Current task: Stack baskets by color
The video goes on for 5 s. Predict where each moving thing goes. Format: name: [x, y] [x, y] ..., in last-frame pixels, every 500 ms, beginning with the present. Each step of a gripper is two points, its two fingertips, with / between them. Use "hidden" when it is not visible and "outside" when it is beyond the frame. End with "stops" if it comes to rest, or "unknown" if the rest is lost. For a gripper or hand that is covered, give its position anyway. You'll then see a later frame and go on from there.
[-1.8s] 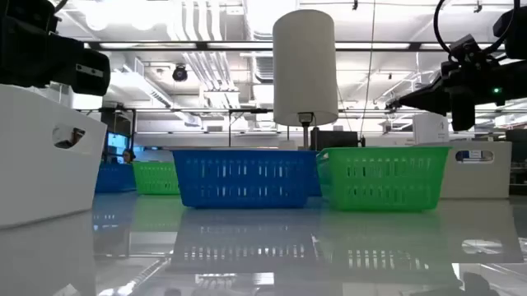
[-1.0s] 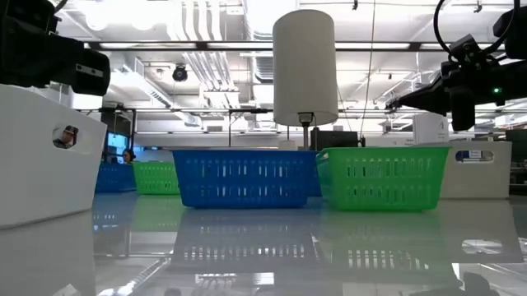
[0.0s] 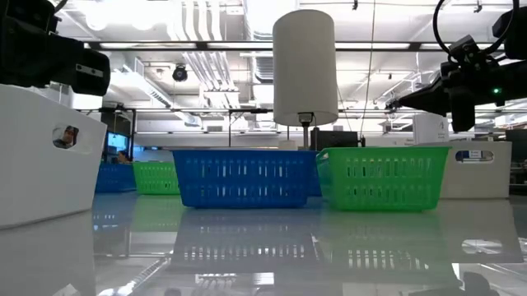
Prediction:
robot's left gripper: [79, 61]/[78, 61] [82, 43]/[81, 43] outside outside outside outside outside outside outside outside outside
robot's right gripper: [399, 116]/[399, 116] [397, 109]/[397, 109] [397, 106]/[397, 106] [395, 97]/[395, 97] [395, 87]/[395, 87] [405, 26]/[405, 26] [378, 15]/[378, 15] outside outside [275, 25]/[275, 25] [265, 62]/[264, 63]

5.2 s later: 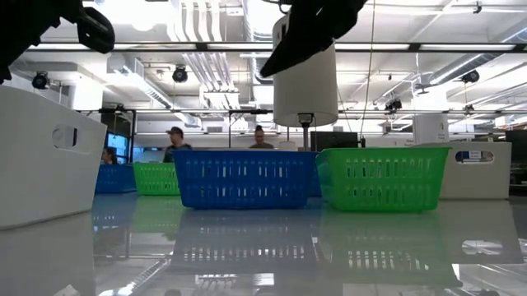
blue slotted plastic basket: [245, 178] [245, 178] [245, 178] [239, 168] [234, 158] [236, 149] [267, 146] [299, 144] [319, 146] [322, 156] [324, 164]
robot's right gripper: [261, 75]/[259, 76] [252, 103]/[253, 103] [255, 164]/[256, 159] [243, 164]/[245, 161] [243, 170]/[243, 170] [244, 104]/[244, 104] [300, 82]/[300, 82] [325, 112]/[325, 112] [322, 120]/[324, 120] [298, 113]/[299, 113] [286, 133]/[286, 133]

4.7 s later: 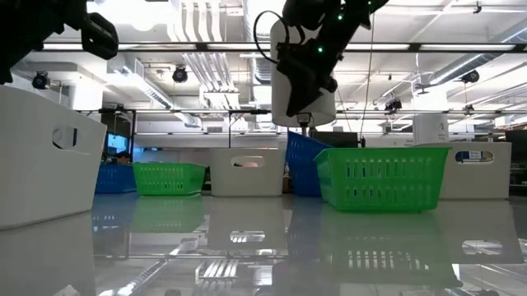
blue slotted plastic basket: [324, 160] [324, 166] [324, 171] [324, 177] stops
robot's left gripper: outside outside outside [145, 13]/[145, 13] [177, 27]/[176, 26] [204, 65]/[204, 64] [199, 106]/[199, 105] [187, 124]/[187, 124] [188, 132]/[188, 132] [186, 137]/[185, 137] [177, 140]/[174, 149]
robot's right gripper: [288, 116]/[288, 116] [290, 135]/[290, 135] [288, 116]/[288, 116] [307, 83]/[307, 83] [317, 42]/[317, 42] [326, 26]/[326, 26] [335, 13]/[335, 13] outside outside outside outside

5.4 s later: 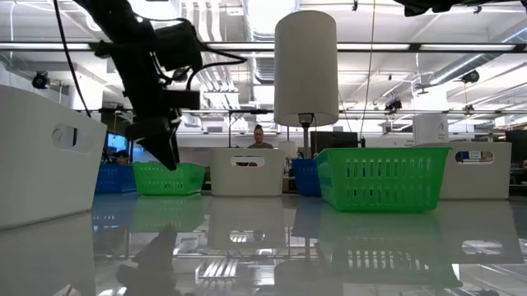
green slotted plastic basket: [169, 178] [169, 174] [171, 158] [177, 89] [125, 53] [50, 75] [46, 101] [43, 127] [42, 145] [44, 150] [45, 155]
robot's left gripper: [175, 160]/[172, 166] [168, 169]/[168, 170] [180, 151]/[180, 151] [188, 67]/[188, 67] outside outside [5, 72]/[5, 72] [19, 107]/[19, 107] [29, 105]/[20, 108] [22, 90]/[7, 92] [76, 85]/[83, 84]

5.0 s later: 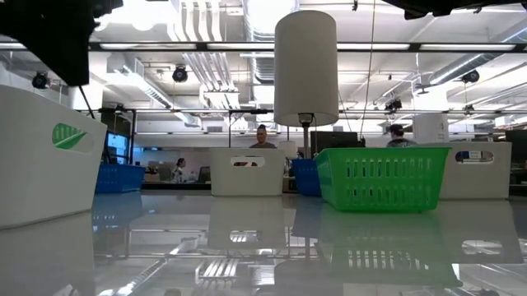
green slotted plastic basket: [45, 155] [45, 155] [52, 156] [61, 153] [57, 145] [57, 152] [59, 177] stops
robot's left gripper: [76, 85]/[83, 84] [74, 118]/[92, 118] [81, 135]/[92, 136] [87, 132]/[88, 133] [62, 108]/[63, 108] [64, 120]/[65, 120] [57, 125]/[73, 128] [91, 121]/[109, 120] [137, 100]/[145, 100] [152, 54]/[157, 56] [153, 32]/[151, 28]
robot's right gripper: outside [381, 0]/[381, 0] [379, 3]/[379, 3] [379, 3]/[379, 3] [379, 3]/[379, 3] [379, 3]/[379, 3] [379, 3]/[379, 3] [379, 6]/[379, 6] outside [331, 2]/[331, 2] [315, 34]/[315, 34]

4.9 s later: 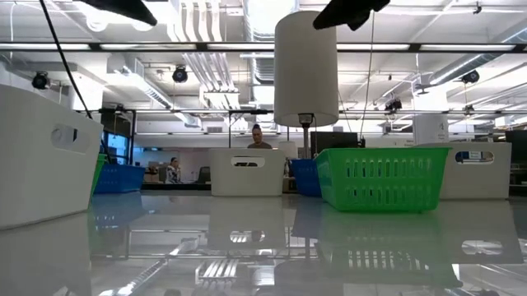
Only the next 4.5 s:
blue slotted plastic basket: [112, 178] [112, 178] [111, 175] [106, 175] [121, 136] [156, 87] [174, 78] [186, 78] [191, 71] [229, 72]
robot's left gripper: [155, 21]/[152, 17] [130, 109]/[140, 110] [124, 163]/[131, 165] [114, 171]/[120, 175] [118, 144]/[119, 145] [142, 65]/[141, 65] [148, 79]/[147, 79] [149, 60]/[147, 60] [162, 52]/[159, 51] [174, 37]/[164, 34]
robot's right gripper: [314, 26]/[314, 26] [320, 48]/[320, 48] [322, 47]/[322, 47] [323, 50]/[323, 50] [314, 52]/[314, 52] [268, 6]/[265, 9] outside [201, 63]/[195, 60] [204, 63]/[204, 63] [238, 71]/[238, 71]

